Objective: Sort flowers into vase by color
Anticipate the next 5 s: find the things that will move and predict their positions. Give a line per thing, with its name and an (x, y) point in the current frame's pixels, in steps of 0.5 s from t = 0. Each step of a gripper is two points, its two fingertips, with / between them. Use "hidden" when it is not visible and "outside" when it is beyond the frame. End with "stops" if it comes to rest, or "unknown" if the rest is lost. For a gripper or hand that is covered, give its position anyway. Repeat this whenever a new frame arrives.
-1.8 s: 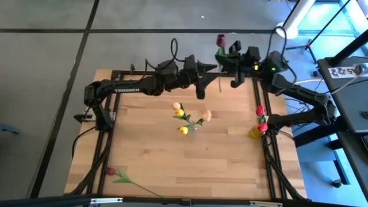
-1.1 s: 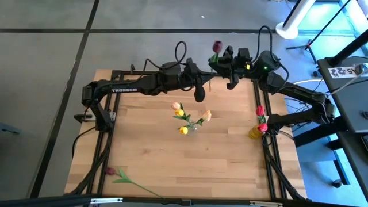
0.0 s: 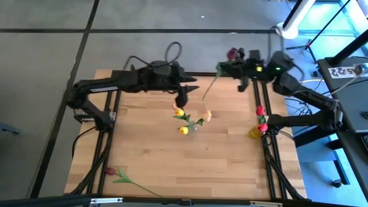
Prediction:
dark red tulip: (219, 71) (260, 80) (280, 96) (285, 106) (278, 112) (269, 114) (266, 114) stops
robot's left gripper: (197, 81)/(199, 87) (178, 71)/(179, 78) (178, 75)/(178, 82) (178, 74)/(178, 80) (182, 84)/(183, 89) (162, 105)/(165, 108) (138, 114)/(143, 117) (124, 154)/(128, 160) (114, 169)/(112, 177) (120, 172)/(117, 179) (118, 171)/(117, 173)
robot's right gripper: (219, 64)/(219, 64) (263, 72)/(263, 72) (279, 90)/(279, 90) (285, 99)/(285, 99) (278, 104)/(278, 104) (272, 113)/(272, 109) (276, 108)/(280, 97) (293, 88)/(302, 78) (295, 85)/(305, 76) stops

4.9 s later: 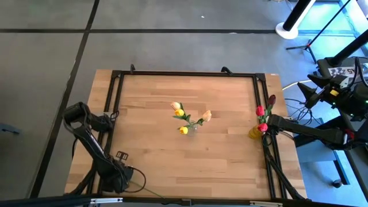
dark red tulip: (131, 181) (151, 164) (171, 147) (187, 131) (189, 103) (195, 90) (201, 93) (203, 96) (228, 91) (268, 80) (283, 93)
robot's left gripper: (118, 171)/(116, 175) (129, 163)/(129, 163) (159, 140)/(159, 141) (170, 115)/(170, 115) (169, 86)/(169, 86) (177, 75)/(177, 75) (185, 76)/(185, 76) (193, 79)/(193, 81) (184, 73)/(186, 81) (184, 83)/(187, 93) (187, 86)/(190, 95)
robot's right gripper: (296, 83)/(306, 75) (298, 79)/(308, 72) (312, 63)/(319, 56) (276, 60)/(282, 52) (245, 70)/(243, 70) (206, 74)/(206, 77) (195, 89)/(195, 92) (194, 88)/(194, 88) (202, 67)/(202, 67) (262, 69)/(261, 69) (280, 100)/(280, 100)

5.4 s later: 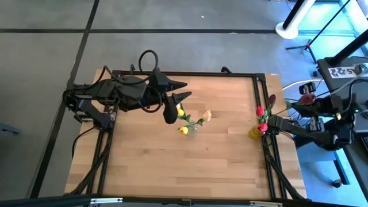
dark red tulip: (289, 108) (272, 115) (268, 117) stops
robot's left gripper: (187, 85)/(190, 93) (190, 86)/(194, 94) (191, 86)/(195, 94) (191, 88)/(195, 96) (188, 90)/(192, 98) (171, 92)/(174, 99) (156, 90)/(158, 96) (128, 89)/(129, 94) (131, 99)/(130, 106) (137, 106)/(136, 112) (140, 112)/(139, 117)
robot's right gripper: (291, 105)/(291, 105) (275, 111)/(275, 111) (269, 113)/(269, 113) (269, 117)/(269, 114) (277, 121)/(276, 113) (295, 103)/(296, 93) (274, 82)/(279, 76) (263, 71)/(269, 69) (262, 70)/(264, 69) (296, 64)/(296, 64) (294, 77)/(294, 77)

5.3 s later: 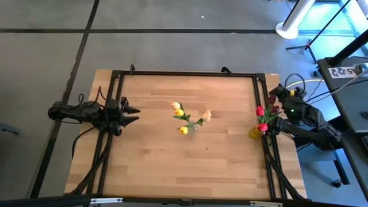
robot's right gripper: (280, 84)/(280, 84) (278, 85)/(279, 85) (274, 88)/(274, 88) (281, 85)/(281, 85) (288, 87)/(288, 88) (295, 86)/(295, 86) (296, 88)/(296, 89) (272, 115)/(273, 115) (280, 100)/(280, 100) (273, 82)/(273, 82) (277, 78)/(277, 78)

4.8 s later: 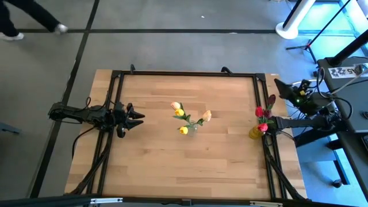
robot's right gripper: (274, 79)/(274, 79) (289, 75)/(289, 75) (284, 78)/(284, 78) (283, 81)/(283, 81) (268, 89)/(268, 89) (274, 85)/(274, 85) (285, 80)/(286, 80) (286, 83)/(287, 83) (294, 102)/(293, 102) (297, 135)/(296, 134) (293, 140)/(292, 140)

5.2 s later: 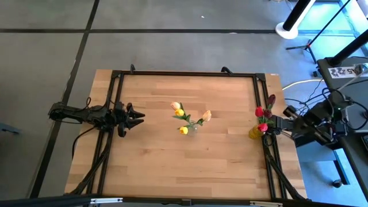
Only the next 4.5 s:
robot's right gripper: (292, 138)/(291, 137) (301, 145)/(300, 144) (292, 151)/(291, 150) (310, 153)/(309, 153) (312, 158)/(311, 158) (302, 163)/(301, 164) (293, 168)/(292, 168) (290, 169)/(289, 169) stops

